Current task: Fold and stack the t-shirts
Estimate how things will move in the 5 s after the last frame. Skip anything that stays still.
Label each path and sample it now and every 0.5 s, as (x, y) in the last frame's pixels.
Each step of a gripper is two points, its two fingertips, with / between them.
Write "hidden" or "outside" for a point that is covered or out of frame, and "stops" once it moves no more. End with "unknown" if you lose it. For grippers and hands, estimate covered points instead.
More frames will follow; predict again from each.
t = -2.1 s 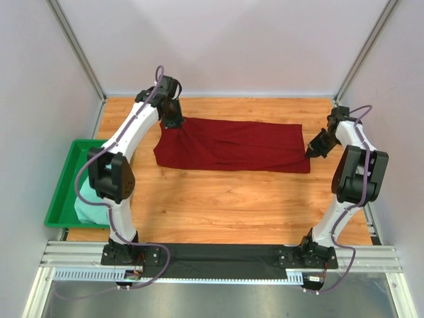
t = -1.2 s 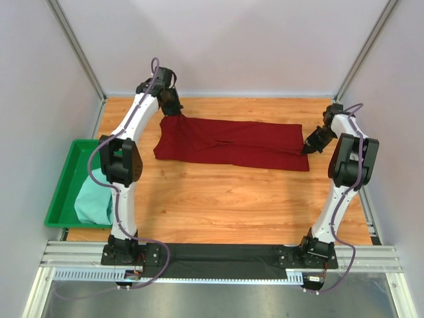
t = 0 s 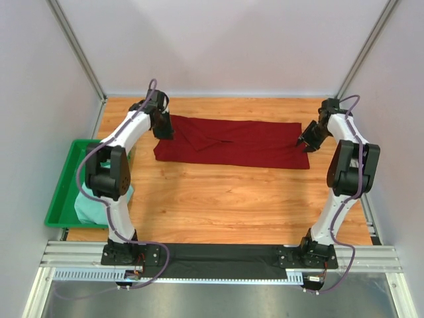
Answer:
dark red t-shirt: (231, 142) (232, 148) (233, 153) (233, 153) (233, 153) (233, 153) (233, 153) (234, 152) (232, 152) stops
robot's left gripper: (171, 139)/(172, 138) (167, 162)/(168, 162) (160, 160)/(163, 159) (160, 172)/(163, 171) (158, 171)/(161, 171) (157, 170)/(160, 170) (158, 169)/(161, 169) (162, 170)/(166, 168) (176, 159)/(177, 158) (164, 168)/(165, 168) (175, 136)/(179, 135)
robot's right gripper: (297, 147)/(302, 152) (301, 162)/(306, 165) (228, 149)/(237, 152) (204, 163)/(209, 165) (197, 162)/(202, 165) (198, 160)/(198, 160) (211, 143)/(211, 143) (217, 131)/(223, 137) (220, 129)/(225, 132) (217, 149)/(218, 150) (218, 141)/(223, 144)

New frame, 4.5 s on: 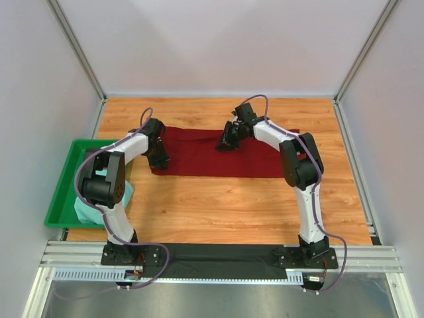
robot's left gripper: (164, 168)/(165, 168) (174, 139)/(178, 138) (177, 131)/(182, 130) (176, 135)/(181, 133) (176, 137)/(181, 136) (177, 137)/(181, 135) (179, 136)/(179, 136) (180, 134)/(180, 134) (180, 134)/(180, 134) (176, 136)/(176, 136) (176, 144)/(176, 144)
robot's right gripper: (216, 148)/(218, 149) (219, 143)/(224, 146) (214, 129)/(221, 132) (216, 137)/(223, 139) (214, 135)/(220, 137) (214, 137)/(219, 138) (213, 134)/(218, 135) (214, 135)/(218, 137) (216, 137)/(216, 137) (220, 138)/(220, 138) (215, 150)/(219, 152)

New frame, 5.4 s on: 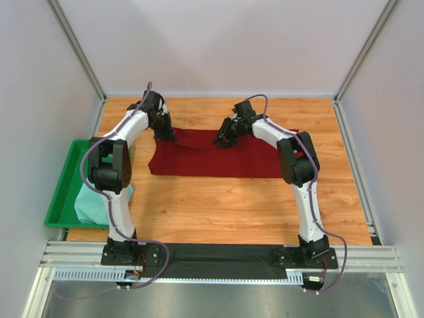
robot's left gripper: (176, 140)/(176, 140) (176, 141)/(176, 141) (177, 140)/(177, 140) (177, 140)/(177, 140) (177, 140)/(177, 140) (176, 140)/(176, 140) (171, 155)/(171, 155) (169, 164)/(169, 164) (162, 156)/(165, 156) (176, 154)/(176, 154) (165, 140)/(173, 138)
robot's right gripper: (213, 143)/(216, 146) (214, 144)/(218, 147) (214, 143)/(217, 145) (215, 144)/(217, 146) (216, 146)/(217, 147) (217, 143)/(217, 143) (217, 161)/(217, 161) (216, 165)/(217, 165) (215, 156)/(219, 158) (209, 151)/(210, 151) (224, 140)/(232, 144)

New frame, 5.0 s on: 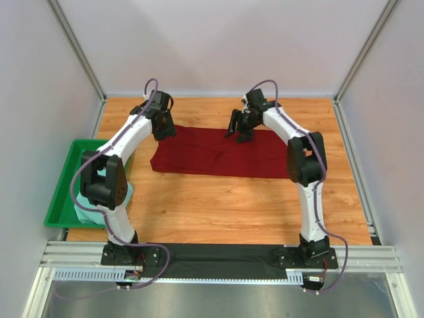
dark red t-shirt: (231, 152) (231, 152) (234, 160) (222, 185) (217, 184) (216, 182) (213, 174) stops
robot's left gripper: (165, 138)/(173, 136) (185, 148)/(194, 143) (186, 148)/(195, 144) (187, 137)/(196, 138) (181, 124)/(191, 121) (192, 135)/(199, 130) (210, 119)/(218, 116) (200, 98)/(209, 96) (183, 190)/(188, 189) (181, 227)/(188, 226) (181, 238)/(187, 236)
robot's right gripper: (227, 137)/(237, 141) (250, 128)/(267, 128) (259, 157)/(277, 157) (230, 205)/(250, 208) (230, 191)/(250, 185) (226, 196)/(245, 189) (209, 194)/(229, 191) (220, 187)/(241, 184) (240, 212)/(253, 213) (248, 226)/(256, 229) (246, 229)/(253, 231)

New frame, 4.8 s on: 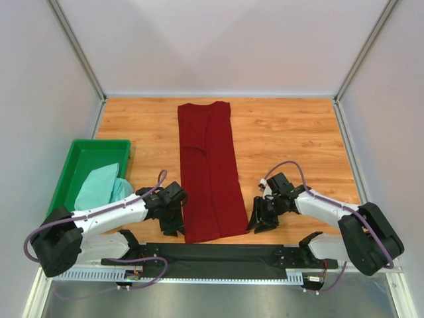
dark red t-shirt: (211, 173) (211, 173) (211, 173) (211, 173) (210, 170) (207, 150) (207, 146) stops
robot's left gripper: (178, 235)/(184, 233) (176, 237)/(181, 235) (179, 236)/(188, 232) (185, 235)/(191, 232) (187, 230)/(187, 230) (186, 167)/(186, 167) (187, 154)/(187, 154) (183, 153)/(184, 153) (187, 154)/(189, 153) (196, 154)/(198, 154) (192, 181)/(192, 181)
robot's right gripper: (247, 230)/(253, 232) (246, 229)/(252, 231) (244, 229)/(251, 231) (242, 228)/(249, 230) (244, 225)/(244, 225) (231, 165)/(231, 165) (231, 152)/(231, 152) (229, 145)/(233, 148) (225, 150)/(232, 154) (220, 155)/(224, 158) (211, 177)/(212, 177)

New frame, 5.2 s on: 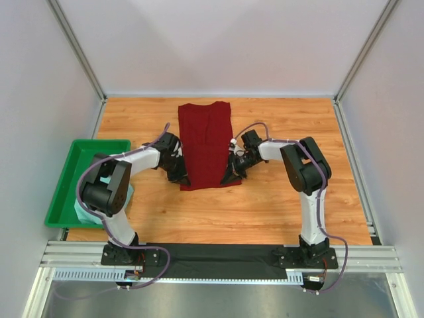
dark red t-shirt: (207, 146) (206, 150) (207, 154) (207, 154) (207, 154) (207, 154) (207, 154) (208, 161) (209, 178) (208, 177) (207, 172)
robot's left gripper: (190, 184)/(190, 184) (186, 180)/(188, 180) (172, 193)/(178, 190) (171, 209)/(178, 203) (175, 204)/(182, 196) (180, 201)/(185, 192) (181, 197)/(183, 194) (176, 196)/(176, 196) (171, 225)/(171, 225) (170, 197)/(170, 197) (178, 148)/(178, 148)
robot's right gripper: (221, 184)/(222, 184) (227, 182)/(228, 182) (236, 189)/(246, 193) (236, 188)/(245, 193) (232, 189)/(239, 197) (233, 188)/(239, 195) (232, 189)/(236, 193) (237, 198)/(237, 198) (241, 229)/(241, 229) (240, 205)/(240, 205) (234, 164)/(234, 164)

